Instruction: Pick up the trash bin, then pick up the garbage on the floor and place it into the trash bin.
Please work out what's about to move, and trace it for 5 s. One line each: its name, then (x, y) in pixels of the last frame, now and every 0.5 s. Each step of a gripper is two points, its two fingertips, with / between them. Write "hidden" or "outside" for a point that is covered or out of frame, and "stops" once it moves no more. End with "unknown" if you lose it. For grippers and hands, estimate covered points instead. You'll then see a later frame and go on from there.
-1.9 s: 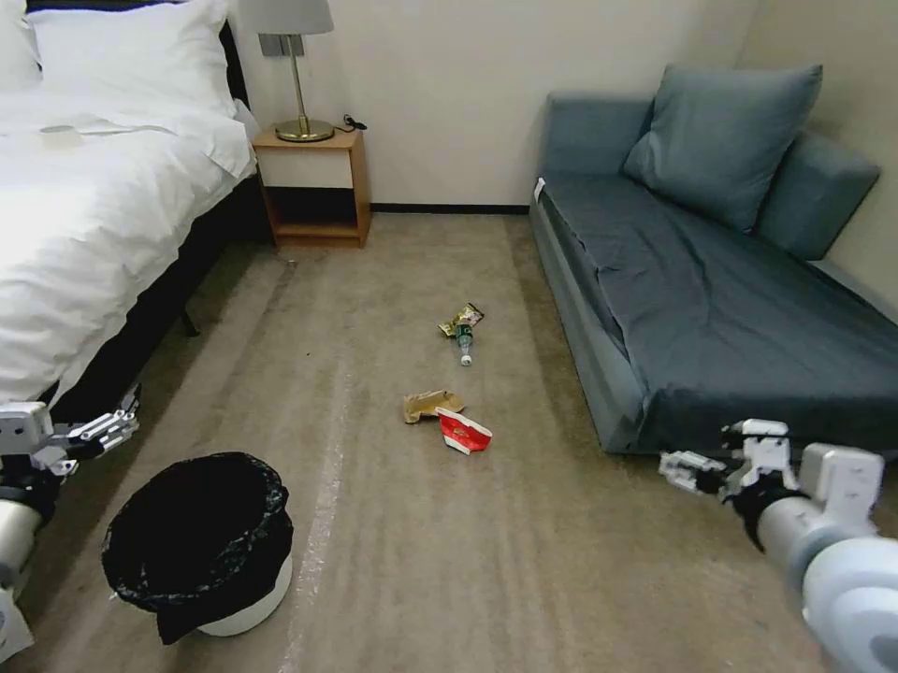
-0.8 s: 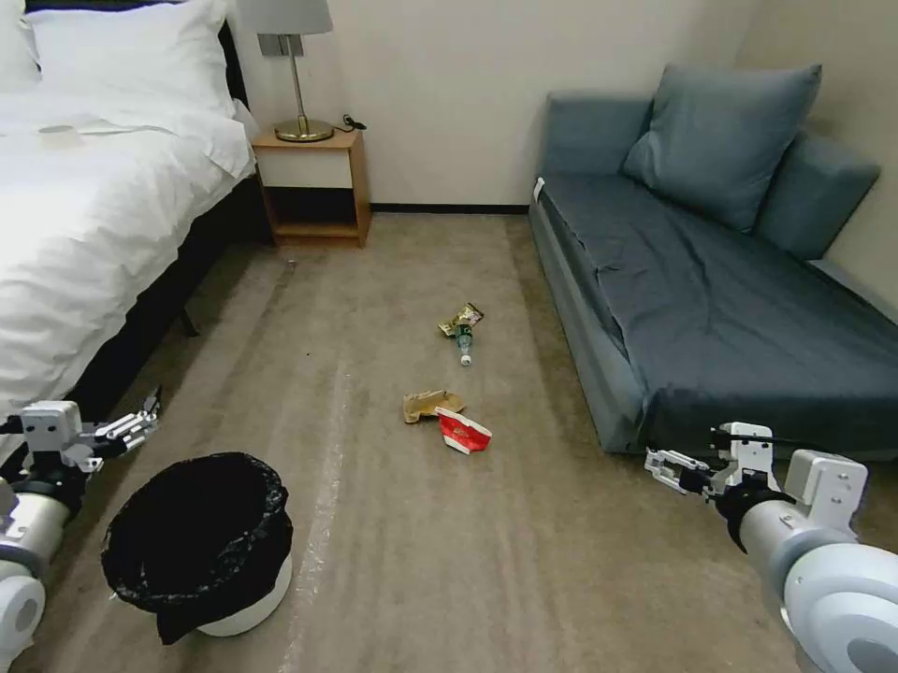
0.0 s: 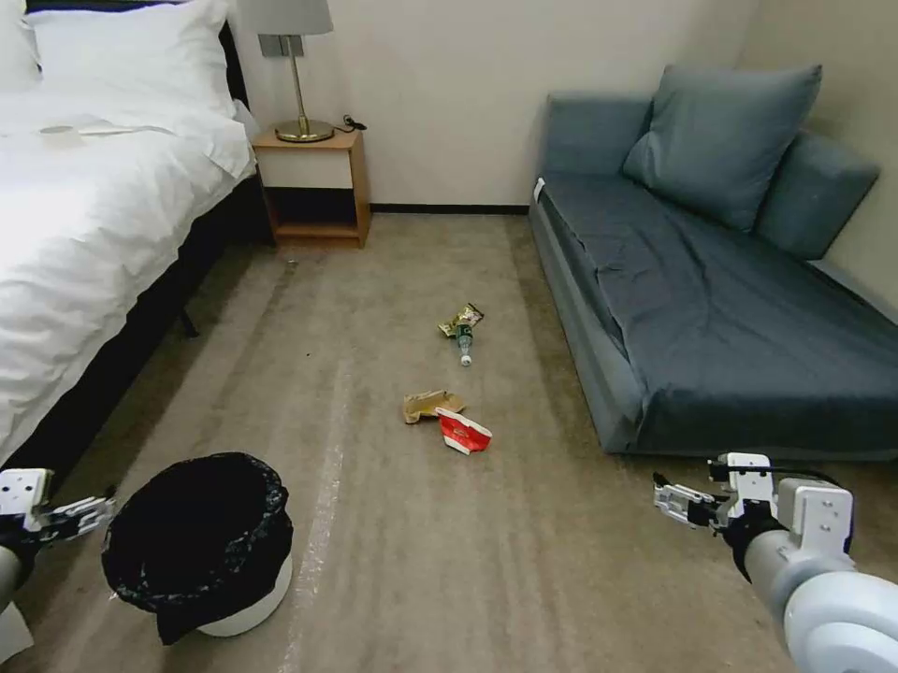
trash bin with black liner: (201, 544) (201, 544) (201, 544) (204, 538) (207, 531) (207, 517) (203, 492) (198, 467) (202, 457) (195, 457) (194, 464)
robot's left gripper: (19, 499)/(110, 495) (39, 529)/(122, 518) (89, 527)/(160, 516) (102, 528)/(154, 522) (126, 520)/(141, 519) (127, 513)/(134, 513) (112, 468)/(117, 469) (106, 427)/(111, 427) (114, 423)/(119, 423) (108, 425)/(113, 425) (110, 428)/(115, 429)
robot's right gripper: (735, 485)/(656, 477) (743, 498)/(661, 490) (744, 504)/(662, 497) (747, 526)/(665, 516) (748, 528)/(665, 518) (753, 536)/(670, 524) (751, 542)/(668, 529) (726, 536)/(647, 525) (702, 537)/(625, 528) (686, 538)/(612, 531) (676, 538)/(605, 531)

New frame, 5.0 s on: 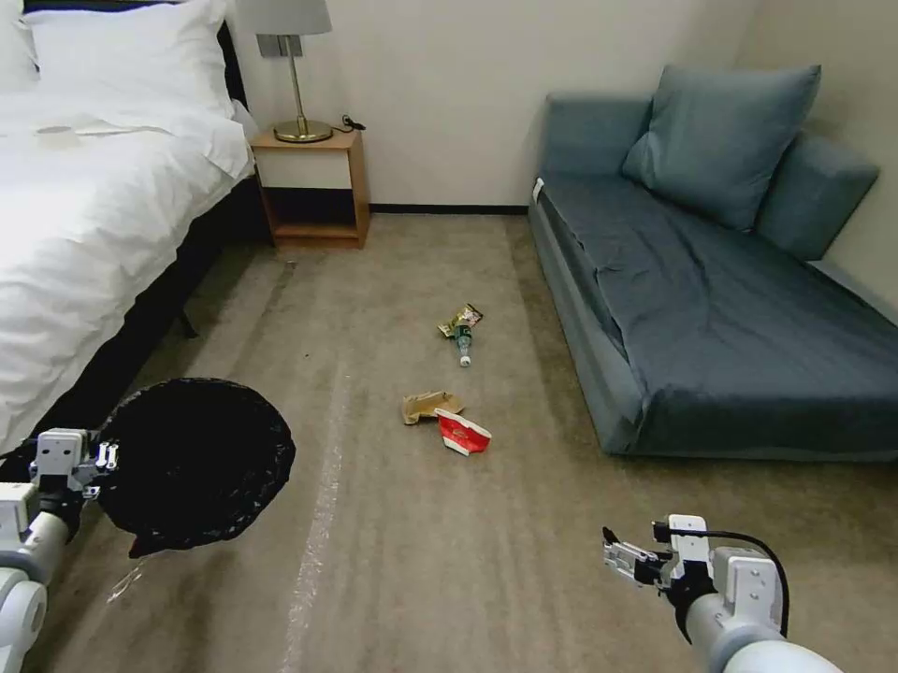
trash bin with black liner: (194, 464) (192, 462) (192, 462) (192, 464) (190, 467) (189, 470) (188, 473) (194, 486) (202, 498) (207, 510) (204, 517)
red and white paper carton: (463, 433) (464, 450) (464, 467) (465, 490) (465, 519) (467, 551) (470, 590) stops
crumpled brown paper: (431, 408) (431, 421) (430, 437) (429, 457) (428, 481) (428, 507) (428, 540) stops
plastic bottle with green label: (463, 343) (464, 353) (464, 364) (465, 378) (466, 396) (468, 414) (470, 436) stops
gold snack wrapper: (460, 323) (461, 331) (462, 340) (462, 352) (463, 367) (463, 382) (466, 401) stops
robot's left gripper: (110, 428)/(115, 429) (110, 424)/(115, 424) (110, 425)/(115, 425) (109, 427)/(114, 427) (109, 431)/(114, 431) (108, 434)/(113, 435) (107, 436)/(112, 437) (120, 441)/(125, 442) (124, 463)/(129, 463) (130, 469)/(135, 470) (123, 477)/(128, 477)
robot's right gripper: (676, 538)/(605, 531) (673, 537)/(602, 530) (664, 540)/(595, 533) (654, 543)/(587, 537) (652, 550)/(584, 543) (648, 558)/(581, 552) (639, 559)/(573, 554) (624, 552)/(561, 552) (567, 553)/(511, 564) (528, 560)/(477, 582) (521, 566)/(474, 589)

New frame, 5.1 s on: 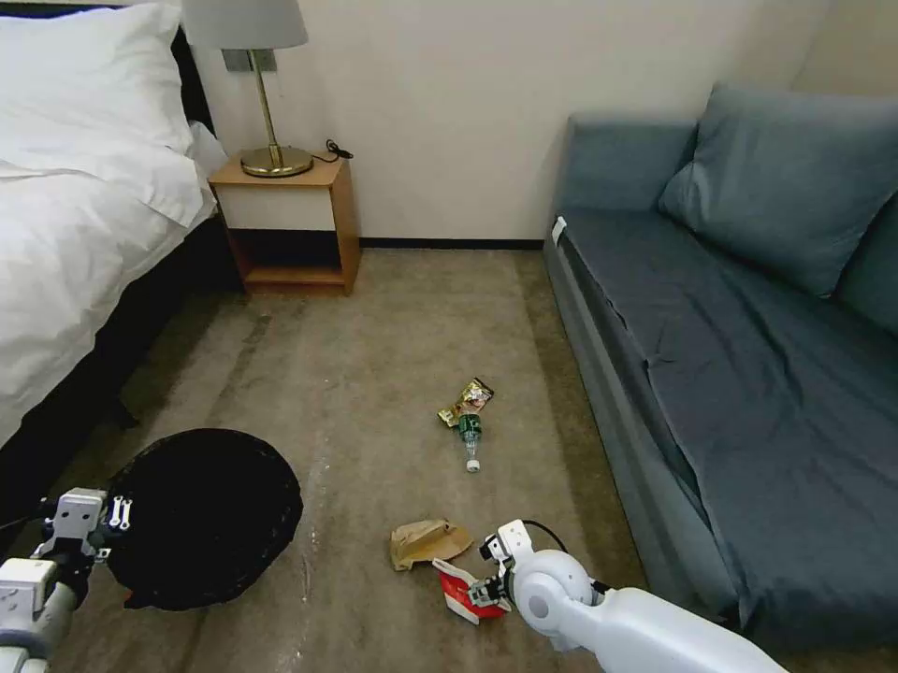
trash bin with black liner: (203, 519) (195, 519) (194, 519) (195, 520) (201, 515) (223, 505) (238, 500) (237, 498) (229, 498) (222, 508) (219, 520)
red and white paper carton: (471, 593) (471, 590) (470, 585) (476, 572) (474, 537) (392, 463) (294, 460) (253, 483) (228, 507) (227, 502) (226, 514)
robot's left gripper: (124, 476)/(129, 477) (114, 476)/(119, 477) (112, 477)/(117, 478) (113, 478)/(119, 479) (121, 473)/(126, 474) (151, 462)/(156, 462) (171, 459)/(176, 460) (171, 457)/(175, 457) (158, 456)/(163, 457) (150, 466)/(154, 467) (144, 478)/(149, 478)
robot's right gripper: (520, 566)/(473, 589) (515, 564)/(470, 586) (504, 570)/(470, 587) (485, 569)/(475, 574) (473, 522)/(473, 522) (406, 457)/(406, 457) (295, 460)/(295, 460) (279, 477)/(264, 485) (321, 467)/(274, 491) (446, 485)/(404, 516) (460, 490)/(424, 523)

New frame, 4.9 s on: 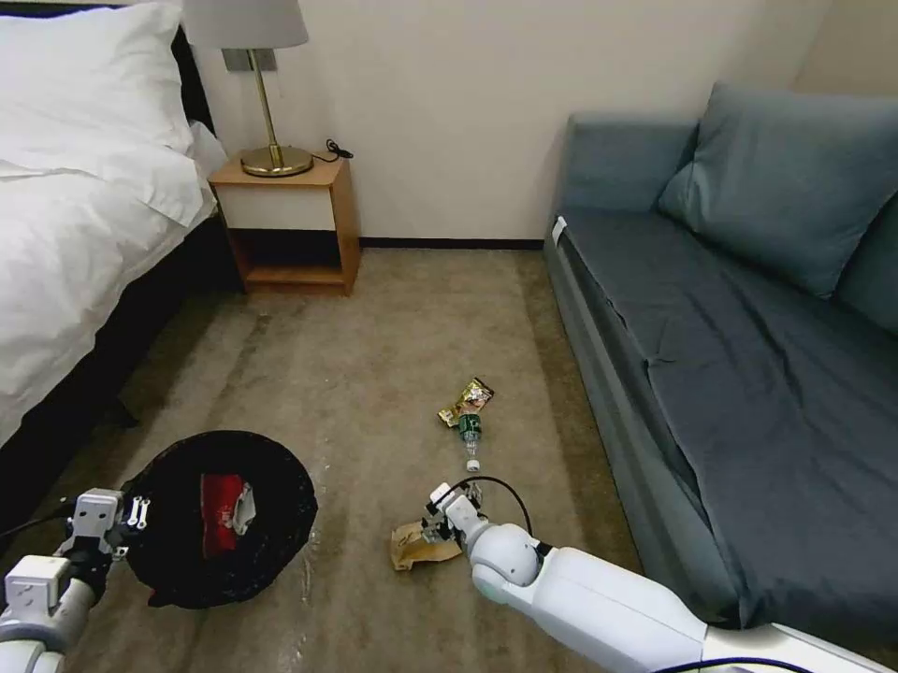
crumpled brown paper: (429, 543) (428, 543) (427, 543) (424, 543) (421, 529) (419, 516) (421, 475) (372, 453) (278, 468) (239, 489) (235, 505)
robot's right gripper: (459, 484)/(422, 517) (459, 516)/(424, 551) (449, 513)/(417, 549) (442, 524)/(419, 554) (434, 537)/(428, 545) (432, 526)/(432, 527) (440, 478)/(439, 479) (391, 459)/(391, 459) (308, 475)/(308, 475) (253, 504)/(244, 511) (305, 488)/(261, 521)

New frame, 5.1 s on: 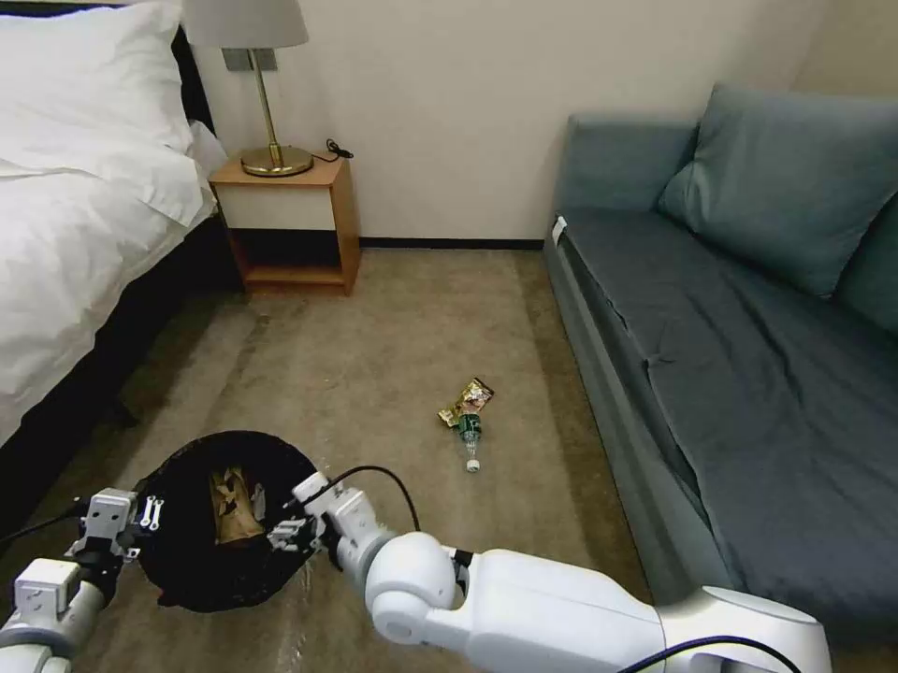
trash bin with black liner: (229, 520) (222, 517) (217, 518) (211, 519) stops
red and white paper carton: (237, 512) (230, 509) (225, 509) stops
crumpled brown paper: (234, 508) (226, 505) (221, 505) stops
plastic bottle with green label: (470, 437) (470, 437) (470, 437) (470, 437) (470, 437) (471, 443) (471, 451) (471, 461) (474, 474) (474, 495) (476, 519)
gold snack wrapper: (467, 402) (467, 402) (467, 402) (467, 402) (467, 402) (468, 408) (468, 416) (467, 425) (470, 436) (470, 453) (471, 473)
robot's left gripper: (158, 475)/(163, 475) (149, 472)/(154, 472) (143, 471)/(148, 471) (132, 471)/(137, 472) (133, 470)/(138, 471) (140, 469)/(145, 470) stops
robot's right gripper: (324, 476)/(273, 512) (422, 443)/(370, 469) (519, 452)/(468, 469) (545, 471)/(495, 484) (544, 479)/(493, 492) (544, 479)/(493, 492) (537, 482)/(487, 495) (534, 487)/(484, 500) stops

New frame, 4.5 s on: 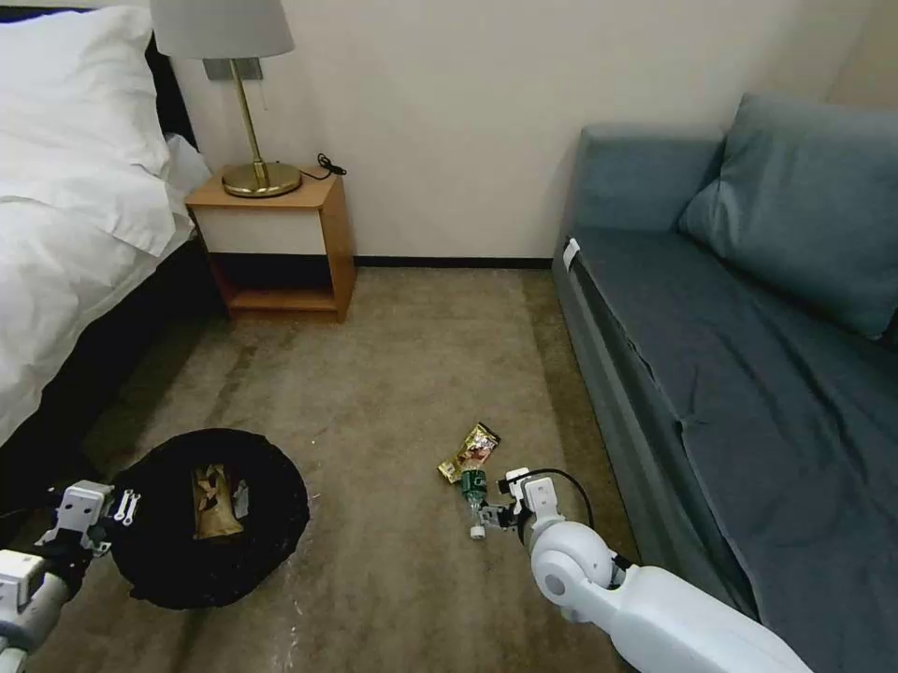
trash bin with black liner: (209, 519) (209, 520) (208, 522) (208, 523) (209, 530) (210, 534) (209, 536) (207, 539) (209, 538) (210, 537) (217, 534)
red and white paper carton: (220, 506) (220, 508) (219, 510) (219, 512) (220, 517) (221, 520) (221, 522) (219, 525) (221, 524) (223, 523) (230, 519)
crumpled brown paper: (215, 503) (214, 505) (214, 507) (213, 509) (214, 514) (215, 517) (215, 520) (214, 522) (216, 521) (217, 519) (224, 514)
plastic bottle with green label: (474, 495) (476, 519) (477, 544) (478, 568) (478, 568) (478, 568) (478, 568) (478, 569) (482, 570) (485, 572) (476, 523)
gold snack wrapper: (470, 453) (471, 473) (472, 494) (473, 515) stops
robot's left gripper: (140, 469)/(145, 470) (141, 469)/(146, 470) (141, 472)/(146, 474) (139, 474)/(143, 475) (143, 481)/(147, 482) (138, 485)/(143, 486) (141, 486)/(145, 487) (142, 487)/(147, 489) (144, 484)/(148, 485) (144, 485)/(148, 486) (149, 480)/(154, 482)
robot's right gripper: (533, 490)/(483, 503) (531, 489)/(481, 502) (531, 497)/(482, 510) (521, 497)/(472, 512) (493, 519)/(445, 539) (497, 550)/(451, 571) (488, 551)/(443, 570) (495, 548)/(451, 566) (493, 556)/(465, 568) (487, 559)/(477, 563) (483, 515)/(473, 519)

